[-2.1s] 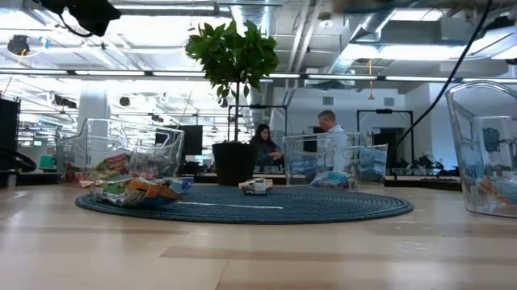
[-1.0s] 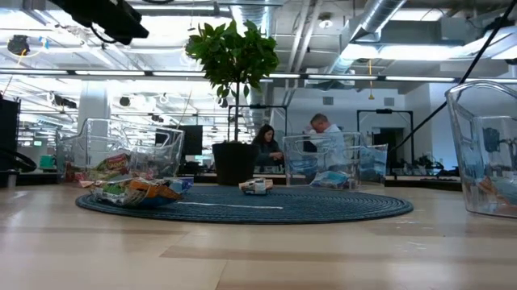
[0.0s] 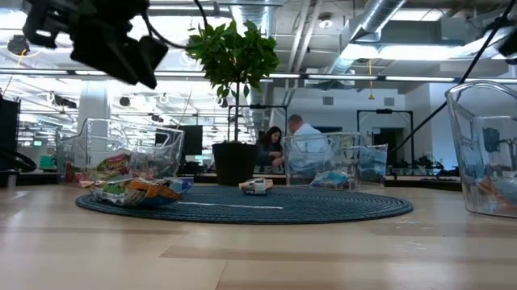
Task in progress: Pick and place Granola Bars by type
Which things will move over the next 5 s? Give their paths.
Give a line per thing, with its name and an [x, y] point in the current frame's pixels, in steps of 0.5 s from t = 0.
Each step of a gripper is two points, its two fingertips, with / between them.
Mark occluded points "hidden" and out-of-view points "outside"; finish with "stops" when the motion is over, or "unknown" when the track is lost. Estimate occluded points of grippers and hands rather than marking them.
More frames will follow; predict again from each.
blue granola bar: [174, 184] [174, 184] [174, 184] [176, 181] [177, 177] [179, 172] [271, 91] [314, 69] [324, 96] [330, 134] [336, 171]
robot's left gripper: [155, 84]/[138, 81] [171, 138]/[153, 145] [177, 163]/[155, 173] [183, 180]/[154, 193] [175, 182]/[164, 187] [183, 165]/[179, 167] [276, 84]/[275, 86] [306, 71]/[307, 71] [323, 104]/[324, 105] [314, 107]/[320, 113] [283, 21]/[283, 20]
robot's right gripper: [496, 52]/[500, 55] [420, 7]/[428, 14] [429, 3]/[435, 11] [429, 4]/[435, 11] [429, 4]/[434, 11] [429, 4]/[434, 11] [429, 5]/[434, 11] [406, 20]/[412, 22] [406, 26]/[412, 27] [413, 25]/[417, 27] [388, 37]/[395, 38]

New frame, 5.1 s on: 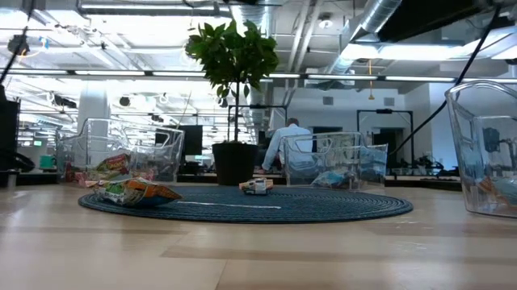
orange, green and teal granola bar: [132, 193] [132, 193] [132, 193] [132, 193] [132, 193] [132, 166] [131, 132] [131, 98] [324, 50] [478, 38] [502, 116]
robot's left gripper: [261, 2]/outside outside [103, 41]/[77, 35] [87, 30]/[56, 23] [85, 27]/[52, 21] [85, 27]/[52, 21] [84, 28]/[52, 22] stops
robot's right gripper: [376, 44]/[385, 44] [238, 67]/[246, 71] [171, 33]/[181, 52] [121, 102]/[142, 118] [124, 148]/[147, 157] [132, 184]/[155, 188] [135, 179]/[142, 180] [139, 96]/[139, 96] [315, 39]/[315, 39] outside outside

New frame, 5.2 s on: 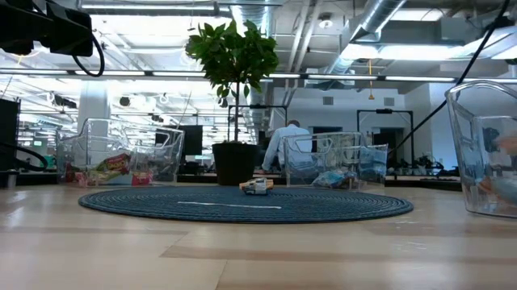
orange, green and teal granola bar: [512, 147] [509, 174] stops
white and orange granola bar: [256, 186] [256, 186] [256, 186] [256, 186] [256, 186] [262, 187] [258, 181] [254, 175] [314, 114] [373, 53] [408, 17]
robot's right gripper: outside [422, 31]/[432, 37] [268, 75]/[285, 80] [257, 116]/[276, 119] [247, 158]/[270, 160] [244, 189]/[269, 189] [250, 190]/[268, 190] [240, 177]/[245, 177] [221, 112]/[226, 112] [327, 71]/[328, 70] outside

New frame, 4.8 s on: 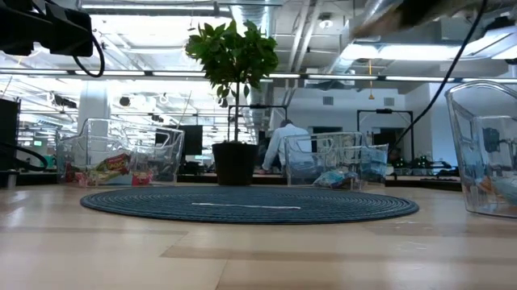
white and orange granola bar: [408, 17] hidden hidden [507, 162] [507, 153] stops
robot's left gripper: [83, 33]/[51, 29] [84, 32]/[51, 27] [83, 32]/[51, 27] [83, 32]/[51, 28] [74, 20]/[37, 14] outside outside outside [156, 18]/[155, 13] [163, 46]/[162, 42] [157, 68]/[153, 63]
robot's right gripper: [405, 31]/[406, 32] outside outside outside outside outside outside outside outside [380, 9]/[376, 18] [390, 38]/[383, 46]

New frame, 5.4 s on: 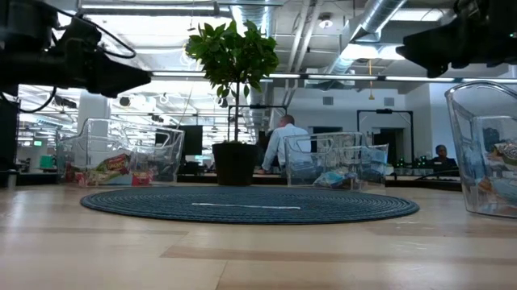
robot's left gripper: [151, 78]/[148, 74] [147, 75]/[140, 68] [146, 73]/[139, 67] [143, 79]/[135, 75] [140, 66]/[131, 62] [138, 70]/[128, 67] stops
robot's right gripper: [402, 41]/[395, 49] [413, 36]/[403, 45] [407, 62]/[399, 69] [415, 60]/[404, 68] [411, 65]/[402, 71] [416, 64]/[405, 71] stops

